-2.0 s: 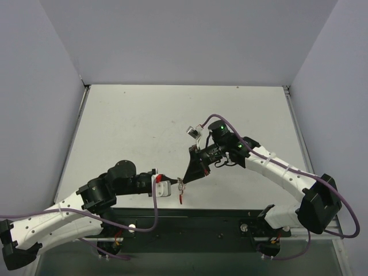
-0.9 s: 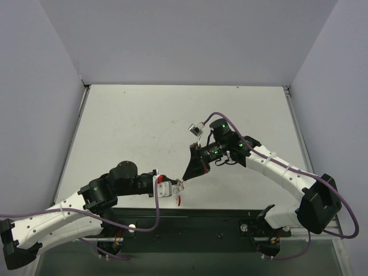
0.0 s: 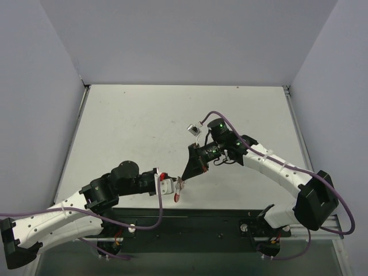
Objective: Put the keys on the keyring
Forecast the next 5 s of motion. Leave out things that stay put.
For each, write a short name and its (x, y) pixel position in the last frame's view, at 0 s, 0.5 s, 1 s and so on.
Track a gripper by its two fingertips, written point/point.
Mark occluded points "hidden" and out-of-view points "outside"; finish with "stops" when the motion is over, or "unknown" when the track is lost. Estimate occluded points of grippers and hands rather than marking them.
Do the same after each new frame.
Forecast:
metal keyring with red handle: (178, 190) (175, 187) (174, 183) (174, 180) (176, 181) (185, 184) (186, 183) (185, 181) (185, 179) (187, 181) (187, 182)
key with red tag: (182, 183) (180, 180) (178, 175) (176, 173) (179, 171) (185, 171) (187, 172) (189, 173) (190, 174) stops
robot's left gripper: (176, 179)/(176, 179) (176, 177)/(176, 177) (172, 171)/(172, 171) (170, 169)/(170, 169) (169, 168)/(169, 168) (181, 174)/(181, 174) (182, 174)/(182, 174) (182, 173)/(182, 173) (181, 168)/(181, 168) (183, 171)/(183, 171) (185, 171)/(185, 171)
robot's right gripper: (182, 179)/(182, 178) (179, 175)/(179, 174) (177, 171)/(177, 170) (176, 168)/(176, 168) (182, 162)/(182, 162) (186, 164)/(186, 164) (189, 167)/(189, 167) stops

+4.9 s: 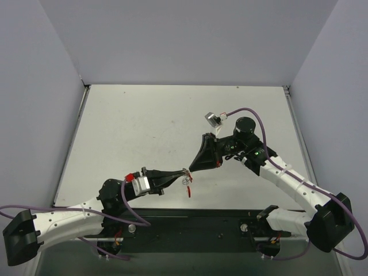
metal keyring with red handle: (187, 182) (187, 181) (185, 184) (184, 186) (183, 188) (184, 189) (183, 188) (183, 187) (182, 185) (182, 182) (182, 179)
key with red tag: (190, 177) (189, 176) (189, 179) (189, 181) (188, 181) (187, 180) (186, 180) (186, 179) (186, 178) (185, 175) (179, 171)
robot's left gripper: (184, 171)/(184, 171) (183, 168)/(183, 168) (180, 174)/(180, 174) (182, 177)/(182, 177) (180, 178)/(180, 178) (181, 179)/(181, 179) (182, 178)/(182, 178) (181, 176)/(181, 176) (181, 173)/(181, 173) (179, 169)/(179, 169) (178, 167)/(178, 167)
robot's right gripper: (190, 169)/(189, 168) (189, 170)/(189, 169) (191, 168)/(191, 167) (189, 174)/(189, 173) (188, 175)/(188, 174) (187, 173)/(187, 172) (186, 174)/(186, 173) (186, 174)/(186, 173) (184, 173)/(184, 173) (183, 171)/(183, 170) (176, 165)/(176, 165)

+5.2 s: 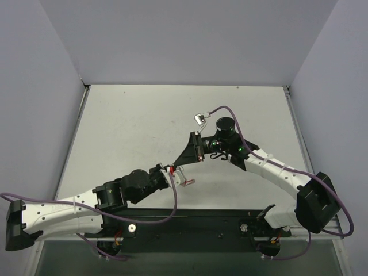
metal keyring with red handle: (182, 177) (174, 173) (169, 171) (171, 171) (171, 172) (172, 173) (173, 171) (172, 163) (177, 155) stops
key with red tag: (175, 169) (190, 171) (198, 171) stops
robot's left gripper: (176, 165)/(176, 165) (174, 163)/(174, 163) (164, 160)/(164, 160) (164, 162)/(164, 162) (165, 162)/(165, 162) (166, 163)/(166, 163) (165, 163)/(165, 163) (169, 145)/(169, 145) (174, 129)/(186, 139) (185, 140)/(198, 149) (198, 166)/(207, 174)
robot's right gripper: (175, 162)/(175, 163) (184, 158)/(185, 158) (194, 171)/(209, 169) (197, 173)/(205, 173) (198, 168)/(202, 167) (200, 169)/(203, 168) (201, 166)/(205, 165) (204, 167)/(213, 166) (208, 167)/(217, 166) (216, 165)/(226, 166) (223, 162)/(232, 165)

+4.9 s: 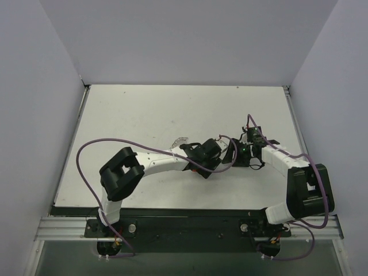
key with red tag: (198, 169) hidden hidden (197, 164) hidden hidden hidden hidden (195, 160) (200, 161) (202, 157)
robot's left gripper: (199, 166)/(207, 174) (197, 168)/(202, 173) (199, 169)/(199, 169) (195, 159)/(195, 159) (192, 164)/(201, 174) (194, 166)/(201, 173) (198, 166)/(199, 167) (195, 165)/(195, 165) (195, 156)/(195, 156) (203, 154)/(203, 154) (203, 148)/(203, 148)
robot's right gripper: (223, 162)/(232, 165) (222, 162)/(232, 165) (222, 162)/(231, 165) (219, 155)/(230, 156) (222, 153)/(236, 155) (224, 155)/(238, 159) (223, 156)/(237, 160) (222, 157)/(236, 160) (215, 154)/(227, 150) (207, 157)/(212, 146) (206, 159)/(207, 149)

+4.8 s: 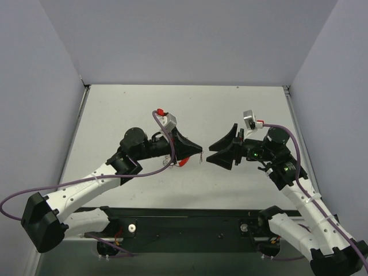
robot's left gripper: (202, 149)/(202, 149) (203, 149)/(203, 149) (204, 150)/(204, 150) (204, 149)/(204, 149) (200, 140)/(202, 151) (185, 129)/(189, 139) (160, 143)/(169, 143) (160, 164)/(164, 163) (165, 162)/(169, 161) (166, 162)/(166, 162) (171, 165)/(178, 164)
robot's right gripper: (207, 158)/(209, 148) (204, 158)/(205, 150) (203, 155)/(204, 150) (203, 154)/(203, 152) (203, 154)/(203, 152) (202, 153)/(202, 152) (199, 155)/(199, 154) (200, 155)/(200, 154) (200, 155)/(201, 154) (201, 155)/(201, 154) (204, 155)/(204, 154)

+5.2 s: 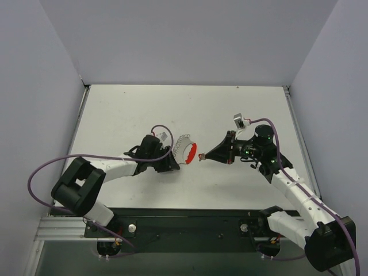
metal keyring with red handle: (184, 150) (184, 150) (185, 148) (184, 148) (185, 147) (187, 146) (187, 146) (187, 146) (188, 145) (184, 151) (173, 163)
robot's left gripper: (173, 169)/(179, 168) (177, 167)/(181, 166) (176, 164)/(179, 163) (157, 157)/(163, 156) (168, 162)/(175, 161) (174, 159)/(174, 159) (174, 154)/(178, 155) (174, 156)/(180, 157) (178, 158)/(178, 158) (178, 145)/(178, 145) (174, 149)/(174, 149)

